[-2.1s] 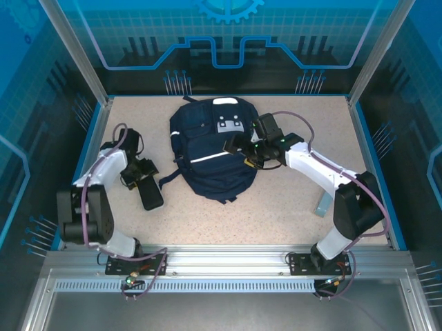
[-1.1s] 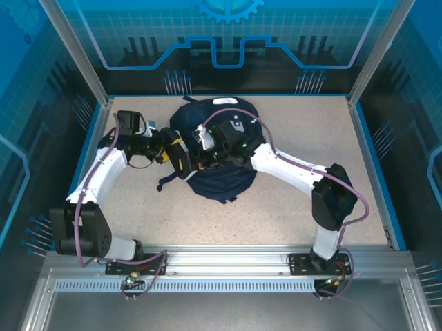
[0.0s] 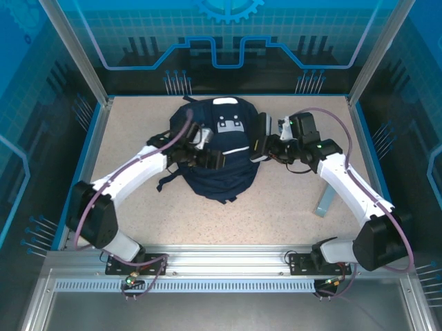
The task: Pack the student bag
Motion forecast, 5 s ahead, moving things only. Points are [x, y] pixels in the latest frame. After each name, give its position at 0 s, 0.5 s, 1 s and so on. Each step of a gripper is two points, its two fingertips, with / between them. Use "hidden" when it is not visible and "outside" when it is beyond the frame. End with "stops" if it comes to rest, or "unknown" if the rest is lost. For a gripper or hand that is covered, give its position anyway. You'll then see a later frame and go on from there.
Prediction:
black case with white rim: [261, 138] [271, 146] [269, 148] [262, 154] [240, 156] [239, 151] [240, 150] [240, 146] hidden hidden hidden
robot's left gripper: [201, 160]/[220, 163] [216, 160]/[226, 170] [220, 162]/[223, 166] [219, 137]/[219, 138] [218, 133]/[219, 133] [222, 136]/[222, 136] [226, 139]/[227, 139] [227, 139]/[227, 139] [228, 140]/[229, 140] [231, 140]/[231, 141] [232, 138]/[247, 142]
robot's right gripper: [257, 148]/[265, 152] [267, 155]/[276, 161] [267, 155]/[276, 161] [261, 162]/[270, 168] [237, 157]/[244, 163] [239, 140]/[251, 150] [243, 161]/[252, 167] [239, 164]/[245, 168] [241, 143]/[245, 148] [241, 137]/[245, 141] [272, 164]/[282, 175]

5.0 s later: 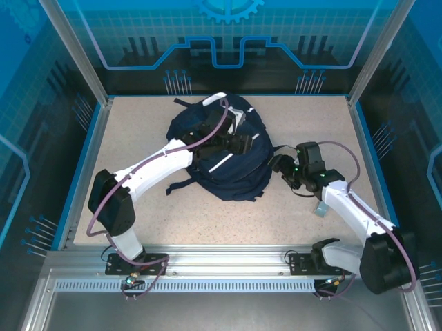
robot's left gripper: [233, 138]/[247, 142] [186, 165]/[206, 166] [180, 172]/[197, 172] [186, 168]/[200, 170] [191, 163]/[203, 168] [197, 164]/[201, 166] [196, 159]/[200, 162] [198, 159]/[199, 159] [201, 163]/[202, 163] [197, 165]/[205, 167] [196, 163]/[203, 163]
robot's right gripper: [272, 164]/[282, 175] [246, 160]/[261, 167] [231, 162]/[240, 167] [237, 159]/[238, 160] [237, 146]/[238, 146] [236, 143]/[237, 144] stops

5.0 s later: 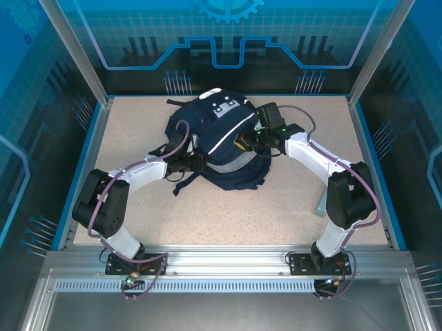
robot's left gripper: [196, 163]/[203, 163] [200, 160]/[202, 160] [197, 161]/[202, 160] [193, 165]/[198, 164] [195, 164]/[200, 164] [199, 164]/[204, 164] [198, 160]/[203, 160] [199, 159]/[204, 159] [202, 160]/[202, 160] [204, 166]/[204, 166] [218, 176]/[218, 176]

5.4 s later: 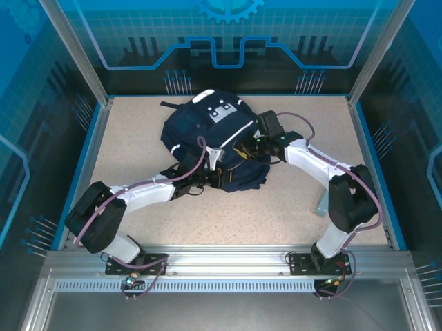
navy blue backpack: [216, 140] [216, 140] [216, 140] [216, 140] [215, 140] [214, 141] [211, 141] [201, 143] [190, 145] stops
robot's left gripper: [229, 176]/[231, 176] [201, 166]/[216, 164] [176, 172]/[194, 162] [175, 174]/[193, 163] [190, 177]/[201, 164] [201, 173]/[207, 162] [201, 167]/[203, 164] [172, 164]/[176, 157] [147, 177]/[156, 160] [159, 174]/[162, 164] [163, 168]/[164, 164]
robot's right gripper: [235, 148]/[239, 152] [245, 156]/[256, 159] [223, 180]/[233, 176] [229, 181]/[234, 179] [231, 180]/[231, 179] [221, 179]/[221, 179] [241, 170]/[242, 170] [232, 164]/[232, 164] [185, 170]/[185, 170] stops

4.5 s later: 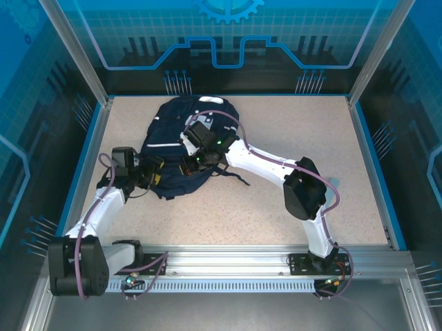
navy blue backpack: [189, 145] [189, 145] [189, 146] [189, 147] [193, 151] [198, 156] stops
robot's left gripper: [159, 174]/[162, 164] [163, 168]/[164, 164] [163, 167]/[163, 166] [165, 171]/[165, 170] [174, 176]/[174, 176] [178, 191]/[183, 185] [167, 190]/[181, 177] [161, 179]/[177, 165] [162, 170]/[178, 155] [184, 155]/[196, 146] [203, 141]/[210, 135]
robot's right gripper: [184, 171]/[184, 171] [186, 172]/[186, 172] [214, 160]/[215, 160] [224, 141]/[224, 141] [232, 147]/[233, 147] [237, 150]/[238, 149] [236, 151]/[249, 148] [219, 153]/[232, 150] [214, 159]/[226, 155] [217, 166]/[225, 161] [219, 167]/[224, 163]

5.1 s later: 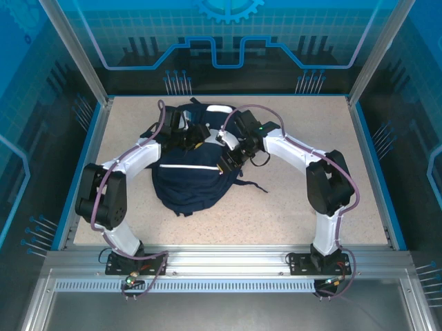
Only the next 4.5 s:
robot's left gripper: [204, 141]/[210, 135] [203, 142]/[209, 136] [176, 146]/[185, 137] [193, 149]/[198, 144] [206, 150]/[208, 147] [206, 149]/[211, 142] [192, 163]/[204, 153] [197, 189]/[210, 185] [210, 186]/[219, 184] [209, 187]/[213, 186]
robot's right gripper: [219, 169]/[224, 165] [222, 187]/[226, 184] [221, 181]/[228, 174] [219, 177]/[222, 174] [219, 182]/[220, 181] [212, 188]/[219, 182] [223, 166]/[238, 167] [223, 165]/[234, 169] [233, 164]/[248, 170] [236, 165]/[253, 171]

